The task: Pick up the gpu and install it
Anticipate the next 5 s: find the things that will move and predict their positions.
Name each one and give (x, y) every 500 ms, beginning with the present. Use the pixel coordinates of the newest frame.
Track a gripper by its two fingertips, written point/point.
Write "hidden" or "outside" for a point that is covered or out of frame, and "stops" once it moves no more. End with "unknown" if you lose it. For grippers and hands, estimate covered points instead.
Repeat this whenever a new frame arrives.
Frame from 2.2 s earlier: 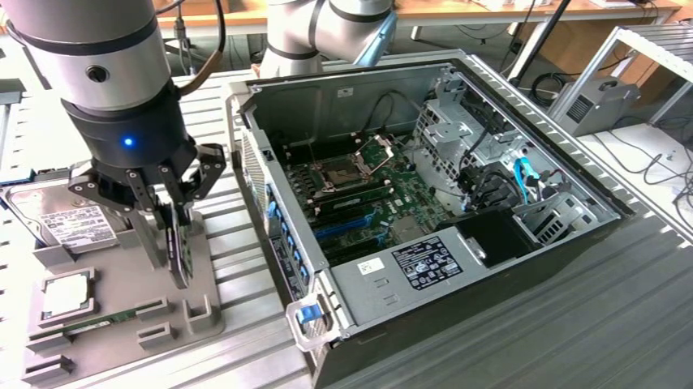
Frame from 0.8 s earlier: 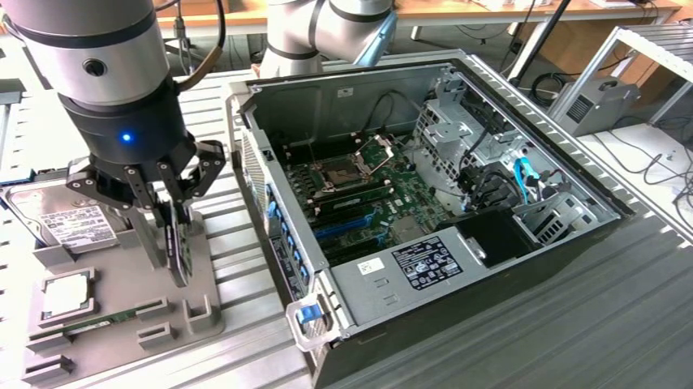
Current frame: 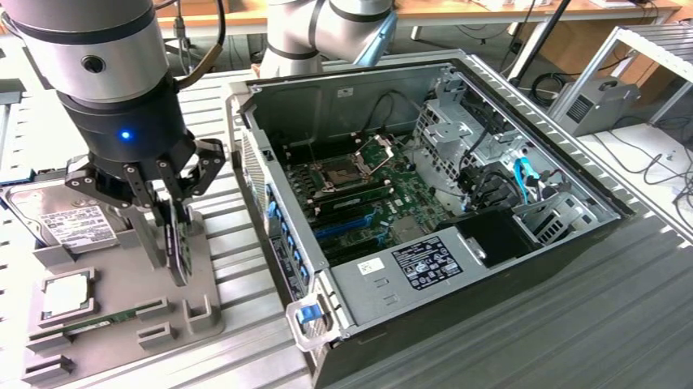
gripper: (182, 218)/(166, 221) (181, 217)/(166, 220) (181, 216)/(165, 219) (181, 215)/(165, 218) (181, 214)/(165, 217) (180, 213)/(164, 216) (180, 212)/(164, 216) (180, 212)/(164, 215) (179, 211)/(163, 214) (179, 210)/(163, 213) (177, 204)/(161, 207)

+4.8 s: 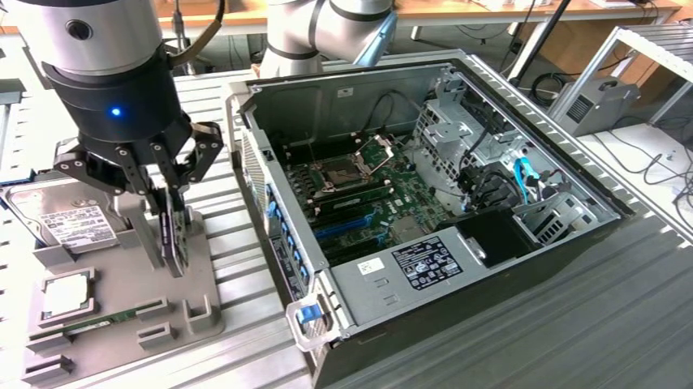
slim graphics card: (172, 226) (171, 221) (168, 216) (166, 210) (165, 209) stops
gripper: (178, 206)/(162, 209) (176, 200)/(159, 204) (174, 193)/(156, 196) (172, 188)/(154, 191) (172, 187)/(154, 190) (171, 186)/(154, 189) stops

